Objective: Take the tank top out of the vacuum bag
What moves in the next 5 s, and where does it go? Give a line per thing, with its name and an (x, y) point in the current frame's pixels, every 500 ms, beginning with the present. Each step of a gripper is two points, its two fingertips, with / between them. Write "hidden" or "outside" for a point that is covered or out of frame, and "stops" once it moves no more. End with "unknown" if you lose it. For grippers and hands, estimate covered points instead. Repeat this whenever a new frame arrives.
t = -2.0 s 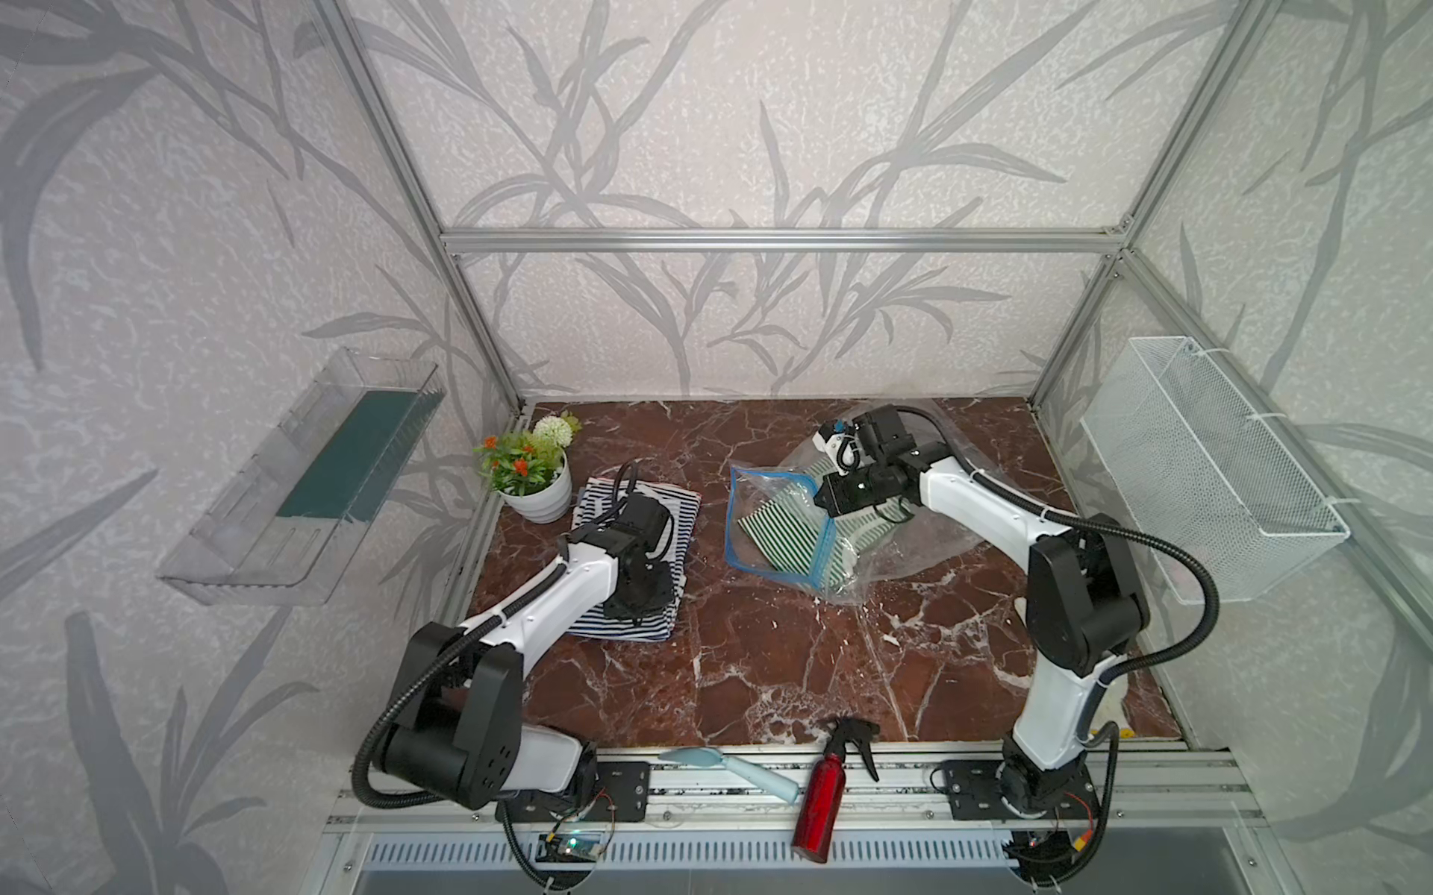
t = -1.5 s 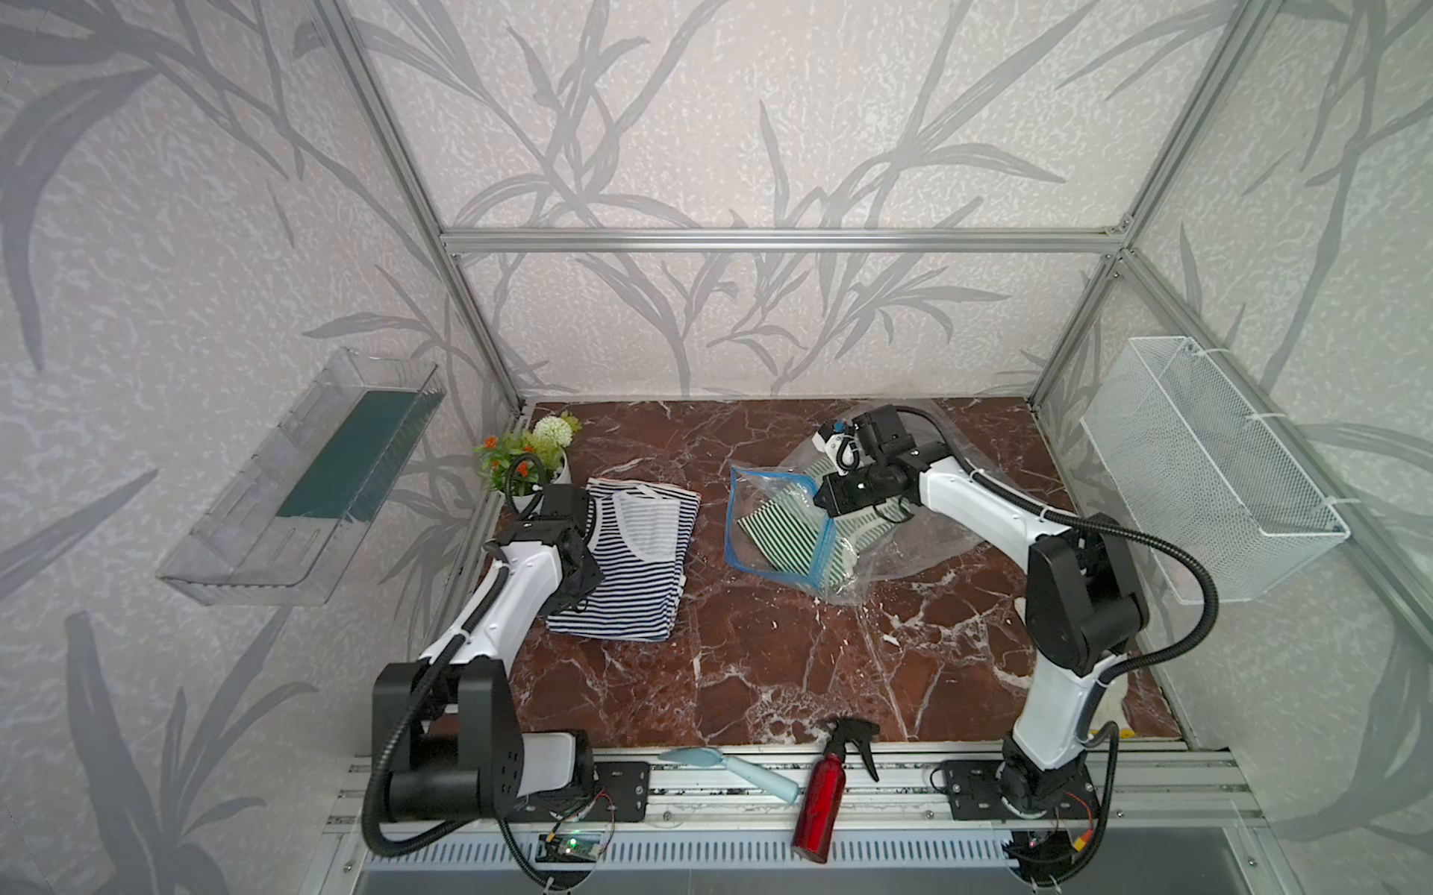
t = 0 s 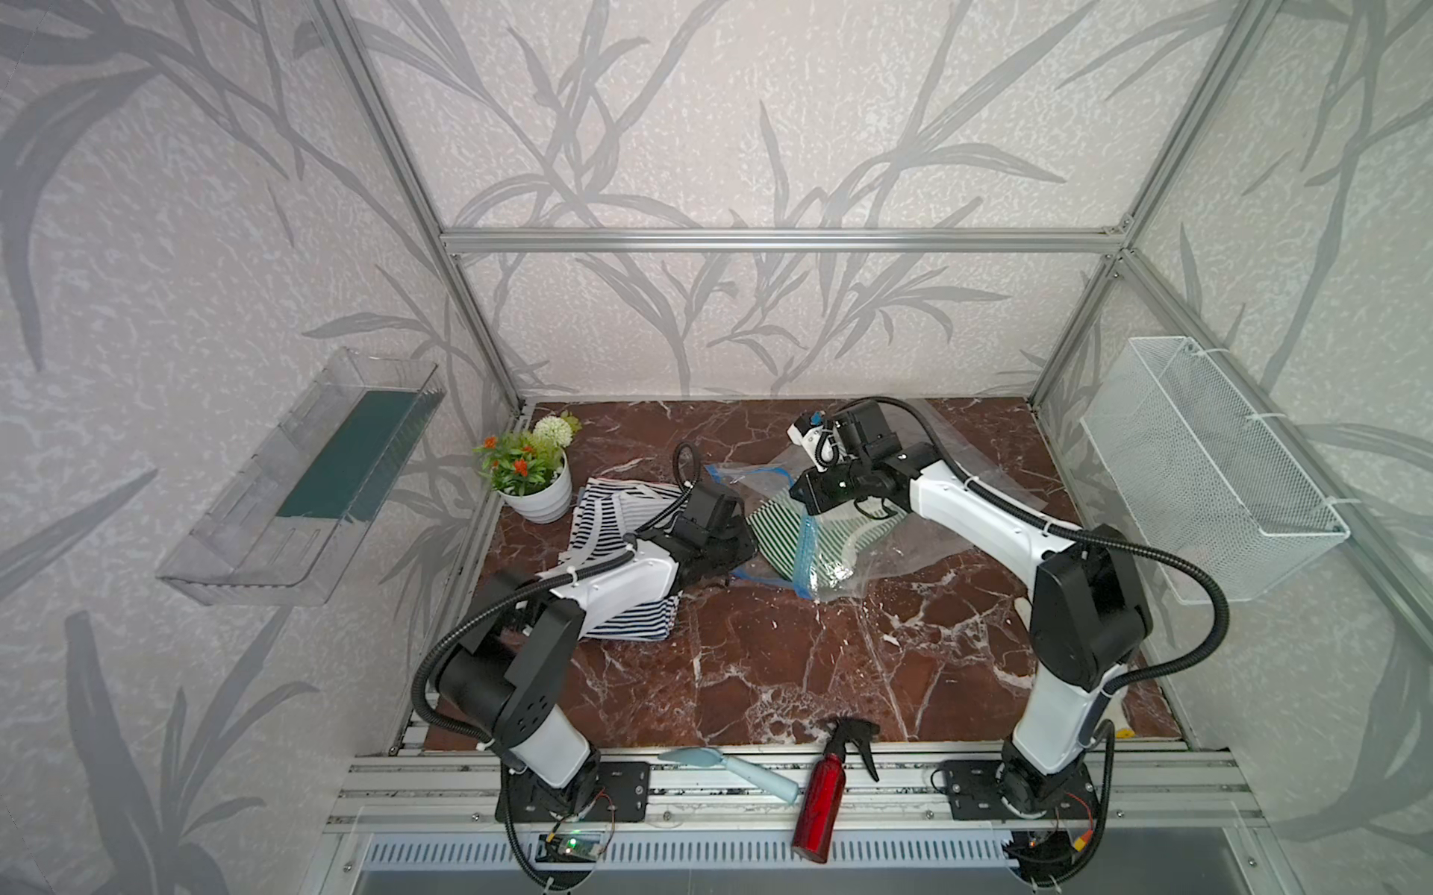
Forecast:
green and white striped tank top: (815, 535) (815, 535) (815, 535) (815, 535) (811, 536) (802, 537) (787, 540) stops
robot's left gripper: (749, 546)/(758, 541) (764, 561)/(775, 551) (774, 563)/(783, 552) (780, 559)/(781, 558) (778, 537)/(778, 537) (748, 521)/(748, 521) (730, 546)/(730, 546) (724, 554)/(732, 547) (715, 567)/(727, 558) (718, 570)/(729, 563) (727, 566)/(737, 560)

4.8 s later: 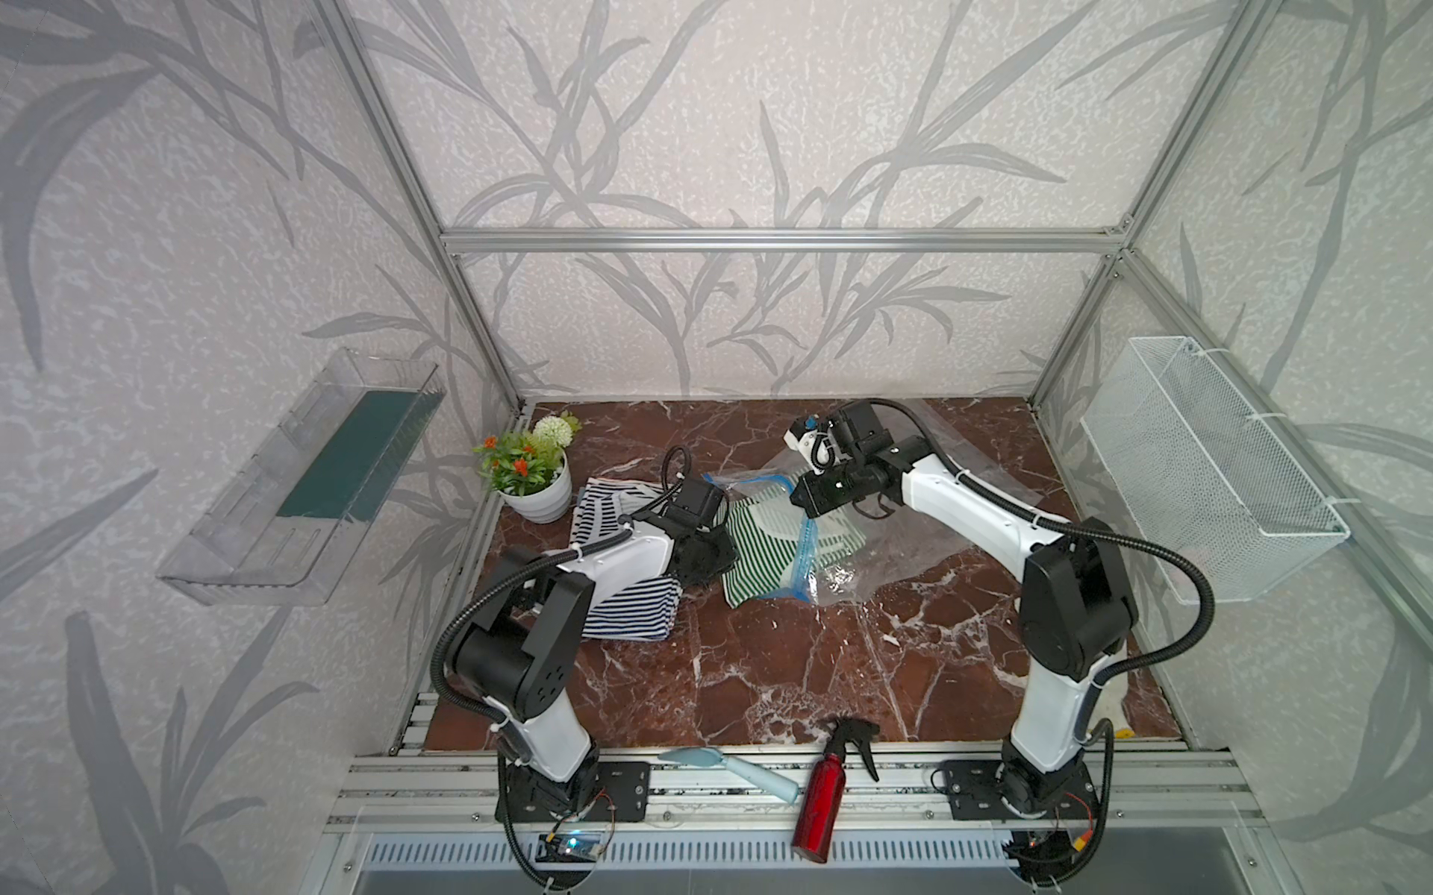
green and white striped tank top: (781, 544) (780, 542) (778, 541) (777, 539) (757, 528) (730, 511) (676, 472) (647, 444) (634, 435) (631, 445) (631, 456)
robot's left gripper: (724, 568)/(734, 563) (727, 567)/(737, 562) (742, 546)/(742, 546) (748, 519)/(748, 519) (738, 495)/(738, 495) (707, 463)/(707, 463) (659, 414)/(659, 414) (640, 369)/(640, 369) (635, 365)/(635, 365) (640, 392)/(640, 392) (639, 423)/(639, 423)

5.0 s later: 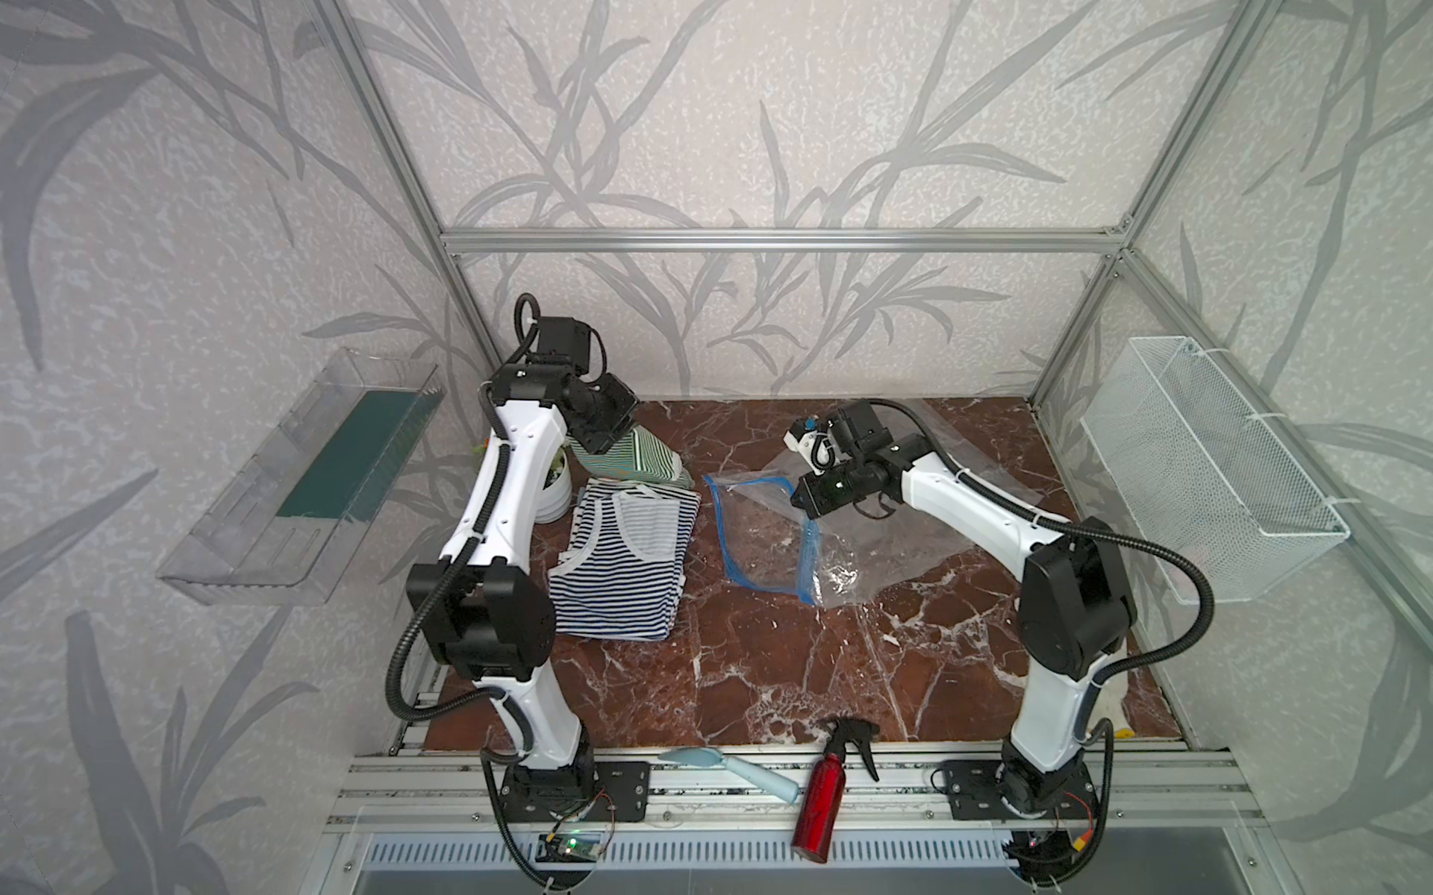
green and white striped tank top: (631, 456) (631, 479) (631, 505) (631, 532) (628, 548) stops
robot's left gripper: (639, 423)/(639, 423) (633, 457)/(633, 457) (624, 509)/(624, 509) (613, 562)/(613, 562) (615, 588)/(616, 584) (597, 629)/(606, 614) (633, 620)/(648, 614) (642, 620)/(659, 617) stops

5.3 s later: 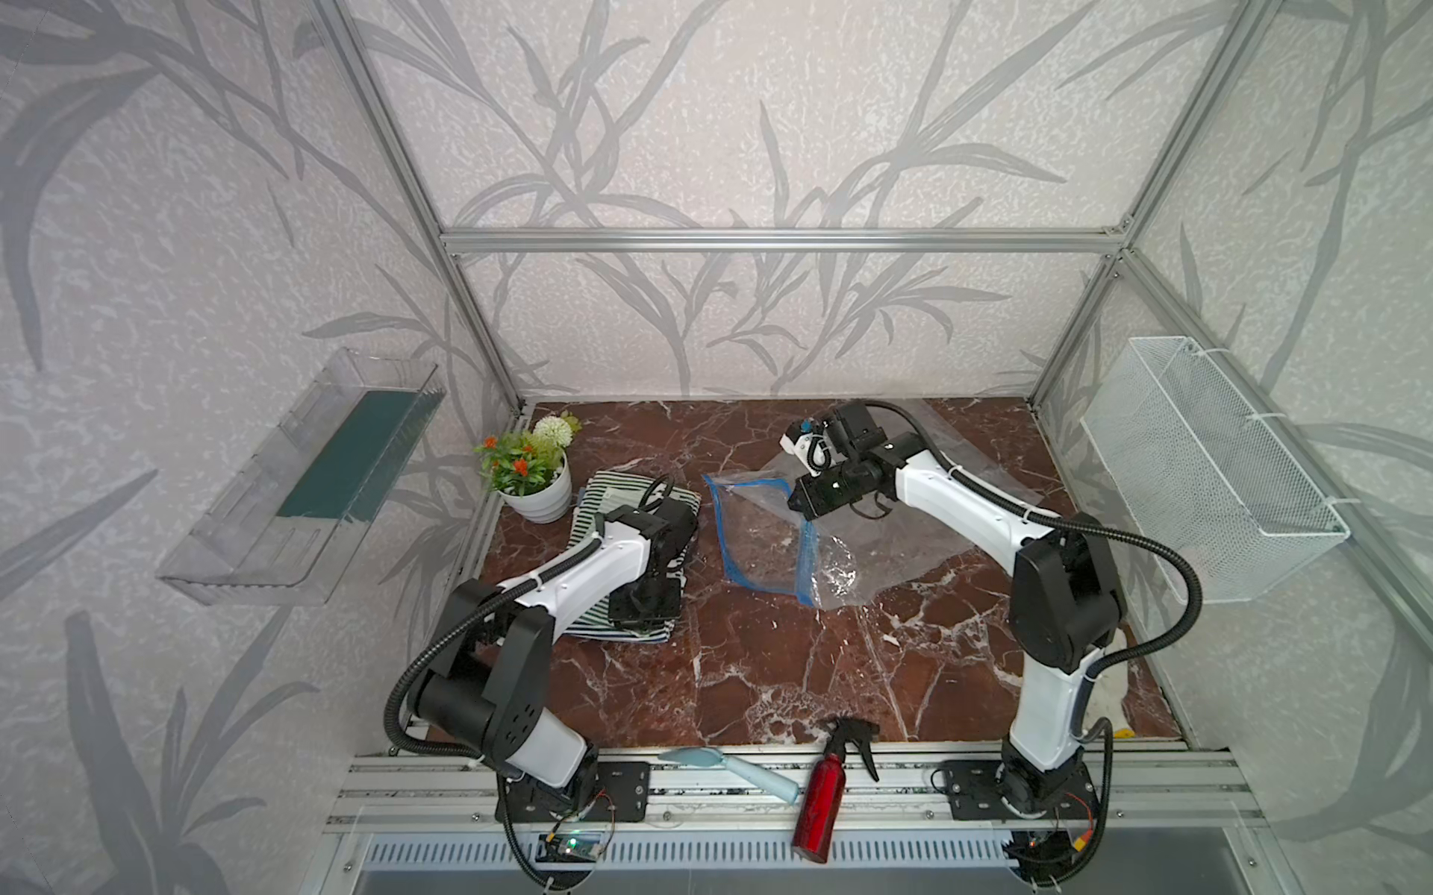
green and white striped tank top: (625, 555) (625, 556) (625, 559) (625, 559) (625, 559) (625, 559) (626, 558) (647, 522) (658, 495) stops
clear vacuum bag with blue zipper: (864, 510) (864, 510) (864, 510) (864, 510) (864, 510) (864, 510) (864, 510) (866, 509) (874, 487) (881, 474) (881, 474)
robot's left gripper: (645, 630)/(650, 630) (652, 615)/(652, 615) (646, 609)/(661, 607) (566, 609)/(577, 603) (559, 626)/(568, 619) (613, 560)/(630, 553) (622, 557)/(641, 550) (643, 519)/(660, 512) (648, 472)/(666, 467) (635, 499)/(660, 494) (624, 524)/(651, 518)
robot's right gripper: (786, 503)/(786, 503) (786, 504)/(786, 504) (785, 504)/(785, 504) (786, 505)/(786, 505) (786, 505)/(786, 505) (786, 505)/(786, 505) (786, 505)/(786, 505) (789, 503)/(789, 503) (802, 458)/(802, 458) (780, 431)/(781, 431) (754, 433)/(770, 426)

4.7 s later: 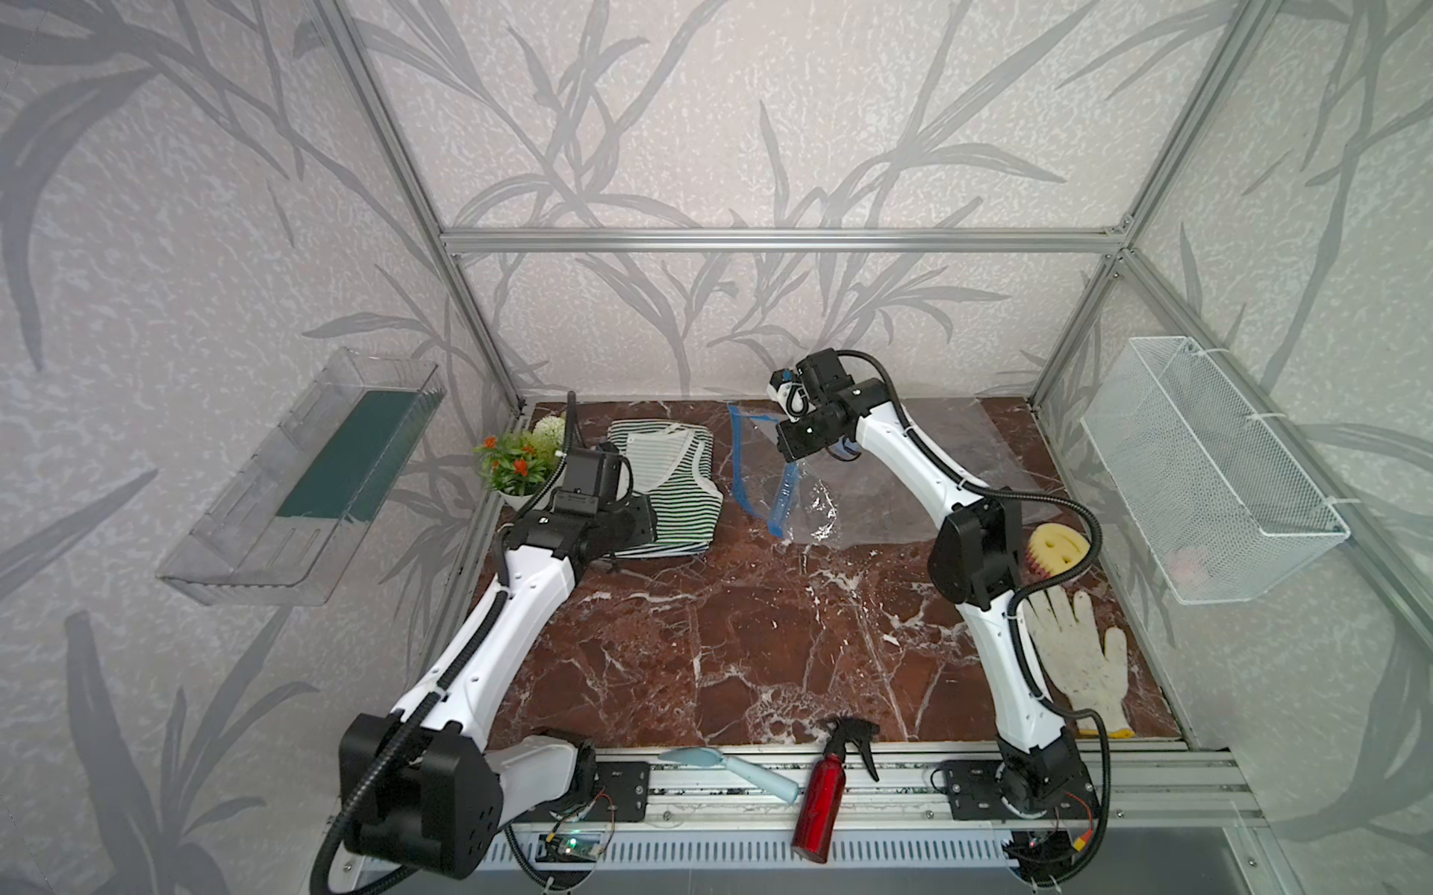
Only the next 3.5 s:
robot's left gripper: (632, 522)/(657, 517) (621, 523)/(648, 517) (601, 519)/(629, 511) (544, 536)/(575, 524) (549, 573)/(577, 566) (568, 539)/(594, 534) (568, 524)/(621, 517) (569, 524)/(622, 517)
robot's right gripper: (773, 443)/(773, 443) (751, 428)/(774, 417) (748, 412)/(784, 395) (936, 421)/(983, 433) (954, 544)/(1005, 555) (909, 539)/(960, 530) (912, 522)/(962, 514) (910, 521)/(959, 512)

